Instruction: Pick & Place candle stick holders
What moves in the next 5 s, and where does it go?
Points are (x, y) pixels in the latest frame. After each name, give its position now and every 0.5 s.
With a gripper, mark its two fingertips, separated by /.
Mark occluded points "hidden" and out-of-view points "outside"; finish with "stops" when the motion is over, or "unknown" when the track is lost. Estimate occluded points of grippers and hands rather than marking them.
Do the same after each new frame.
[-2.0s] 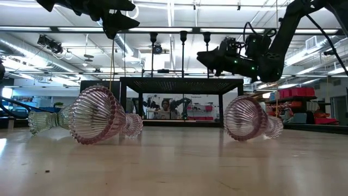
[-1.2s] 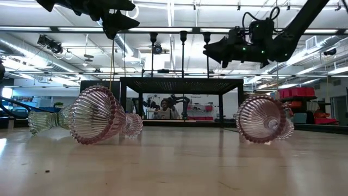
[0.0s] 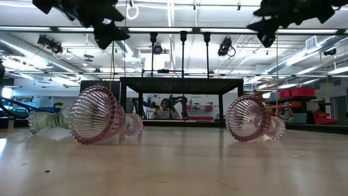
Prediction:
green ribbed glass candlestick holder: (59, 120) (59, 120) (59, 120) (59, 120) (59, 120) (59, 120) (59, 120) (59, 120) (56, 120) (54, 120) (75, 82)
pink ribbed glass candlestick holder: (254, 119) (255, 119) (260, 119) stops
robot's left gripper: (129, 38)/(124, 21) (71, 78)/(69, 64) (43, 96)/(37, 86) (62, 86)/(26, 88) (84, 86)/(57, 93) (86, 80)/(60, 91) (60, 103)/(39, 104) (71, 115)/(54, 112) (69, 133)/(48, 131) (68, 133)/(51, 133) (95, 92)/(73, 96)
robot's right gripper: (252, 15)/(247, 27) (258, 6)/(251, 20) (257, 7)/(251, 20) (259, 5)/(252, 19) (258, 4)/(252, 18) (257, 3)/(251, 18) outside/(247, 13) outside/(250, 3) stops

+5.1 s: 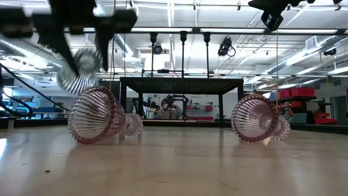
green ribbed glass candlestick holder: (80, 72) (114, 17) (128, 7) (136, 26) (139, 48) (157, 54) (175, 62) (179, 65) stops
robot's left gripper: (104, 75)/(83, 79) (142, 5)/(131, 4) outside (150, 15)/(150, 12) (145, 37)/(147, 34) (158, 44)/(161, 41) (181, 54)/(185, 51) (185, 55)/(189, 53) (184, 54)/(189, 50) (184, 50)/(189, 45) (182, 39)/(187, 33)
robot's right gripper: outside/(250, 3) outside/(250, 4) outside/(251, 5) outside/(252, 6) outside/(251, 5) outside/(249, 7) outside/(250, 10) stops

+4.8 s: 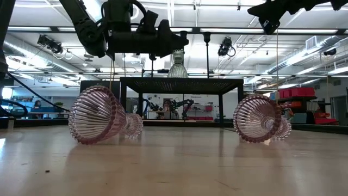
pink ribbed glass candlestick holder: (104, 116) (104, 116) (104, 116) (104, 116) (104, 116) (102, 116) (91, 116) (62, 116) (91, 87) (139, 26) hidden
robot's left gripper: (184, 47)/(189, 42) (174, 37)/(180, 31) (147, 47)/(151, 33) (104, 61)/(113, 43) (99, 91)/(115, 74) (116, 96)/(132, 84) (98, 125)/(117, 117) (71, 144)/(83, 139) (101, 132)/(108, 126) (168, 32)/(172, 16) outside
robot's right gripper: outside/(249, 11) outside/(249, 12) outside/(249, 12) outside/(250, 12) outside/(252, 14) (262, 4)/(254, 18) (269, 3)/(259, 18) (271, 3)/(261, 18) (271, 10)/(262, 24) (267, 8)/(258, 23) outside

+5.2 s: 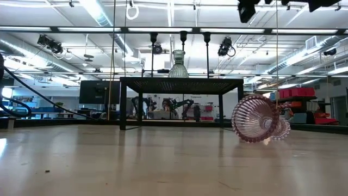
pink ribbed glass candlestick holder: hidden hidden hidden hidden (188, 0) (189, 0) (189, 1) (206, 12) (221, 36) (226, 53) (221, 62)
robot's left gripper: outside outside outside outside outside outside outside outside outside (156, 21)/(158, 15) (155, 31)/(158, 25)
robot's right gripper: outside outside outside outside outside outside outside (189, 7)/(192, 20) (211, 40)/(216, 50) (210, 57)/(216, 66) (205, 67)/(212, 74)

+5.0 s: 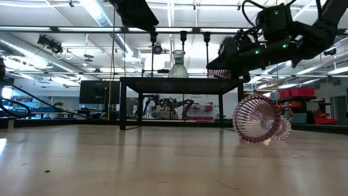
pink ribbed glass candlestick holder: (221, 62) (214, 65) stops
robot's right gripper: (205, 67)/(212, 74) (198, 71)/(205, 78) (198, 73)/(205, 80) (198, 67)/(205, 75) (198, 59)/(204, 68) (204, 36)/(210, 48) (228, 10)/(223, 29) (279, 23)/(262, 53) (286, 83)/(270, 93) (282, 118)/(264, 114) (285, 138)/(267, 131)

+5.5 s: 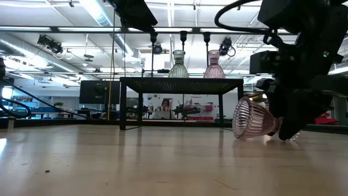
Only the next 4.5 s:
pink ribbed glass candlestick holder: (264, 120) (252, 71) (223, 43) (191, 16) (182, 1) (178, 2) (166, 0) (154, 6) (147, 3) (146, 1)
robot's left gripper: (154, 32)/(156, 25) (155, 31)/(156, 22) (157, 23)/(155, 10) (159, 9)/outside outside (155, 14)/outside (153, 6)/outside outside (139, 18)/outside (146, 7)/outside
robot's right gripper: (281, 142)/(273, 137) (265, 88)/(259, 84) (237, 57)/(229, 52) (200, 26)/(196, 17) (193, 9)/outside (191, 10)/outside (181, 9)/outside (166, 15)/(161, 4) (162, 15)/(157, 4) (161, 16)/(157, 5)

